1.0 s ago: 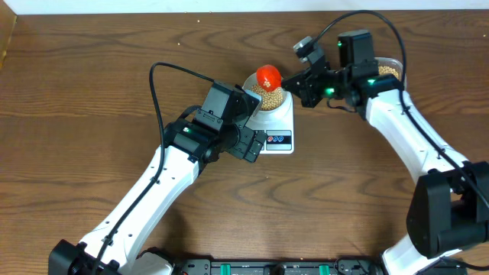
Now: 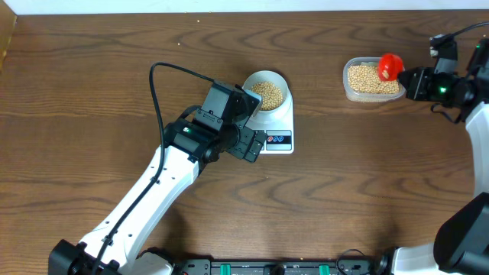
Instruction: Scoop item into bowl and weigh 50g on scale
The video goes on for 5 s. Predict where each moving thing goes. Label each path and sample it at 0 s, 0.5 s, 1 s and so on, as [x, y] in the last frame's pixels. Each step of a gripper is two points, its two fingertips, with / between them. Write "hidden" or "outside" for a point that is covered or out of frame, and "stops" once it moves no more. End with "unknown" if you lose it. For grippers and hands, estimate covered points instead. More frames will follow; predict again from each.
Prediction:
red plastic scoop: [396, 70] [393, 69] [390, 67] [372, 84] stops
robot's left gripper: [230, 122]/[262, 141] [230, 122]/[262, 141] [230, 122]/[262, 141] [230, 122]/[262, 141] [230, 122]/[262, 141] [230, 122]/[262, 141] [230, 122]/[262, 141] [230, 122]/[262, 141] [230, 122]/[262, 141] [230, 123]/[262, 141] [208, 107]/[245, 124]
robot's right gripper: [400, 76]/[400, 76] [395, 80]/[395, 80] [392, 73]/[392, 73] [365, 72]/[389, 86] [355, 80]/[389, 94] [370, 135]/[413, 142] [389, 131]/[438, 133] [368, 152]/[413, 149] [365, 155]/[408, 151] stops

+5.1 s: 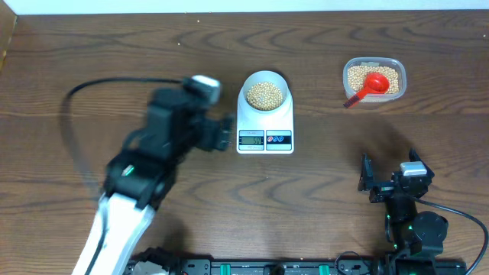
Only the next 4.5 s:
robot's left gripper: [192, 100]/[231, 115] [141, 132]/[186, 139] [136, 150]/[179, 153] [142, 155]/[183, 156] stops

